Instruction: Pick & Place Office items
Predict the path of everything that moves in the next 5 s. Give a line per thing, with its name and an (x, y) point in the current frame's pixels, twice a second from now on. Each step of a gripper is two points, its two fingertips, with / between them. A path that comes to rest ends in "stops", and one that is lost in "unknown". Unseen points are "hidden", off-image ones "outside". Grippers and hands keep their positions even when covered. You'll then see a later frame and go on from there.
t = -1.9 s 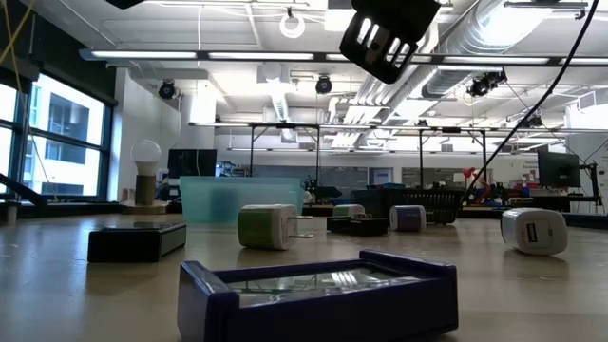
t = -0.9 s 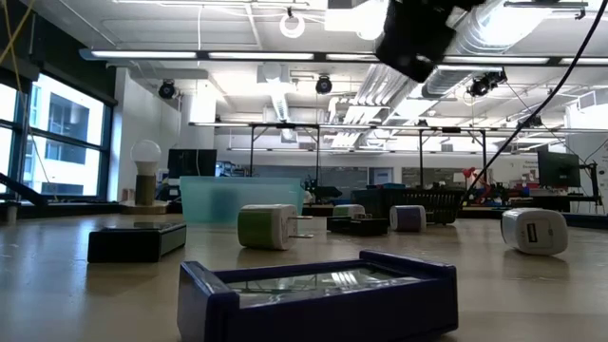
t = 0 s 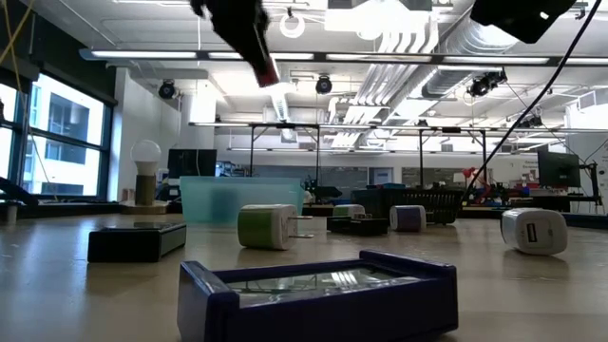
small pink-red eraser-like block: (268, 72) (253, 159) hidden hidden hidden hidden hidden hidden hidden hidden hidden
robot's left gripper: (270, 76)/(266, 76) (251, 156)/(254, 155) (263, 196)/(266, 195) (260, 207)/(263, 207) (263, 194)/(268, 194) (257, 140)/(263, 136) (224, 114)/(221, 96) (167, 80)/(138, 53) (132, 77)/(71, 67) (191, 71)/(133, 60) (195, 67)/(129, 39)
robot's right gripper: outside/(481, 19) outside/(477, 25) outside/(476, 30) outside/(476, 29) outside/(476, 29) outside/(476, 29) outside/(477, 45) (550, 17)/(494, 70) stops

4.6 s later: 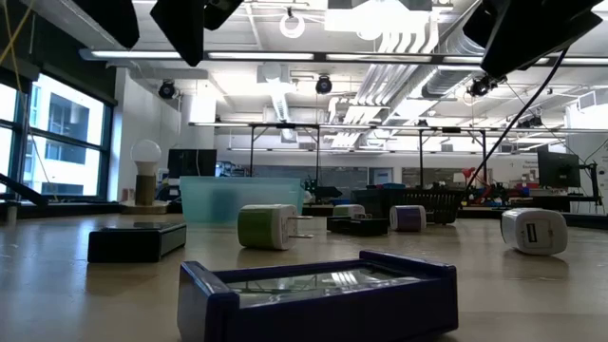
flat black rectangular box: (137, 241) (137, 241) (137, 241) (137, 241) (137, 241) (137, 241) (137, 241) (126, 243) (169, 164) (204, 99) hidden
robot's left gripper: (197, 65)/(142, 49) (199, 67)/(114, 28) (216, 68)/(105, 39) (184, 166)/(52, 164) (188, 215)/(64, 225) (195, 214)/(74, 226) (189, 252)/(70, 258) (155, 254)/(98, 256) (177, 205)/(128, 205) (274, 43)/(248, 54) outside/(287, 1)
robot's right gripper: (555, 17)/(497, 71) (555, 18)/(496, 70) (555, 18)/(496, 70) (552, 19)/(494, 70) (539, 18)/(485, 67) (532, 12)/(479, 63) (479, 19)/(445, 65) (470, 22)/(439, 67) (465, 2)/(437, 56) outside/(350, 4) outside

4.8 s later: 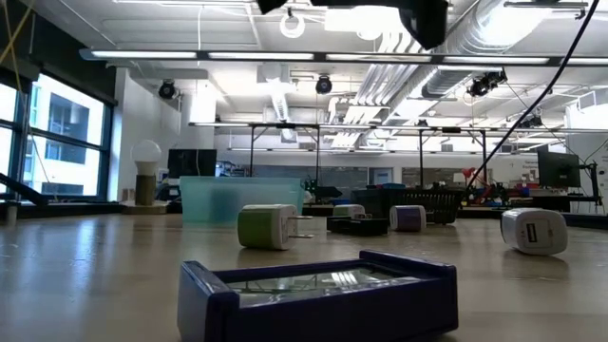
flat black rectangular box: hidden hidden hidden hidden (333, 28) (403, 72) (414, 85) (410, 100) (423, 128) (415, 152) (415, 171)
robot's left gripper: outside/(283, 8) outside/(282, 4) outside outside outside outside (141, 26)/(96, 6) (164, 86)/(132, 77) (187, 91)/(159, 79) (201, 98)/(177, 88) (198, 109)/(172, 99)
robot's right gripper: outside/(314, 1) outside outside outside outside/(330, 9) (421, 53)/(424, 58) (431, 76)/(432, 76) (424, 97)/(421, 95) (440, 126)/(436, 126) (427, 142)/(422, 143) (429, 153)/(425, 154)

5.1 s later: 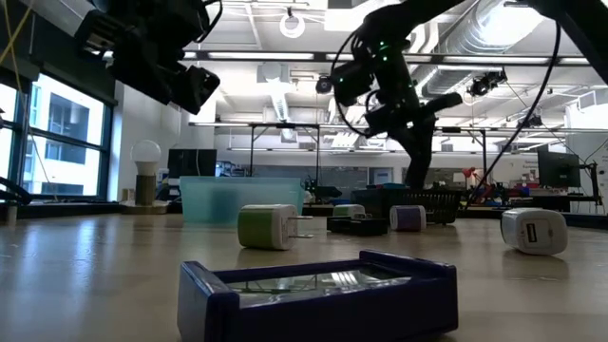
flat black rectangular box: (416, 175) (411, 187) hidden hidden hidden hidden hidden hidden hidden hidden hidden
robot's left gripper: (197, 112)/(170, 102) (191, 108)/(161, 98) (186, 105)/(154, 94) (186, 105)/(154, 94) (186, 105)/(154, 94) (187, 105)/(155, 93) (187, 105)/(155, 93) (187, 105)/(155, 94) (186, 105)/(155, 92) (167, 99)/(134, 77) (117, 77)/(65, 46)
robot's right gripper: (431, 158)/(427, 159) (422, 174)/(417, 175) (424, 187)/(419, 189) (419, 189)/(412, 190) (415, 191)/(408, 191) (415, 191)/(408, 191) (421, 185)/(415, 185) (431, 180)/(424, 181) (438, 158)/(435, 157) (434, 101)/(437, 102) (398, 25)/(402, 34)

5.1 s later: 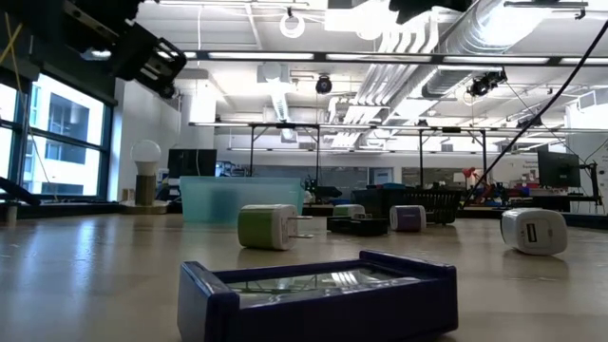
white USB wall charger: (534, 231) (534, 231) (534, 231) (534, 231) (534, 231) (534, 231) (534, 231) (534, 231) (533, 231) (531, 230) (518, 225)
robot's left gripper: (105, 71)/(46, 38) (65, 51)/outside (76, 58)/outside (98, 64)/(30, 42) (129, 96)/(77, 81) (129, 99)/(78, 83) (126, 100)/(76, 83) (126, 100)/(76, 83) (126, 100)/(76, 83) (127, 99)/(77, 83) (122, 90)/(70, 69)
robot's right gripper: (394, 16)/(399, 27) outside/(454, 12) outside/(586, 9) (472, 116)/(535, 129) (518, 185)/(585, 181) (495, 205)/(560, 203) (499, 209)/(567, 206) (500, 249)/(575, 251) (521, 251)/(569, 251) (530, 250)/(556, 249) (531, 250)/(555, 249)

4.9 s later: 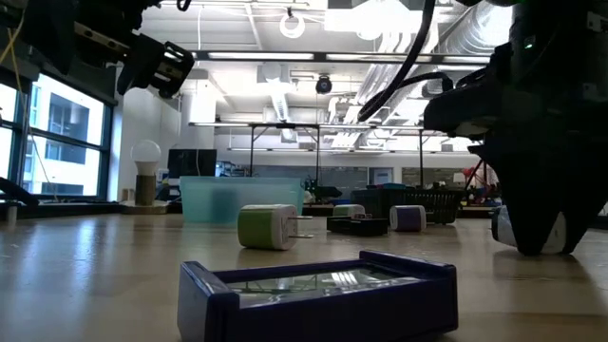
white USB wall charger: (529, 229) (473, 208) (421, 174) (375, 119) (335, 67) (322, 26) (308, 3) (295, 8) (282, 12) (283, 8) (290, 3)
robot's left gripper: (122, 90)/(69, 70) (133, 87)/(84, 63) (136, 85)/(87, 61) (154, 68)/(106, 44) (168, 14)/outside outside outside outside (269, 16)/outside outside outside
robot's right gripper: (529, 249)/(553, 249) (466, 227)/(488, 229) (407, 203)/(428, 211) (339, 146)/(356, 159) (329, 78)/(340, 94) outside/(310, 15) outside/(305, 11) outside/(299, 17) (277, 21)/(279, 35) (275, 18)/(276, 35) outside/(277, 28)

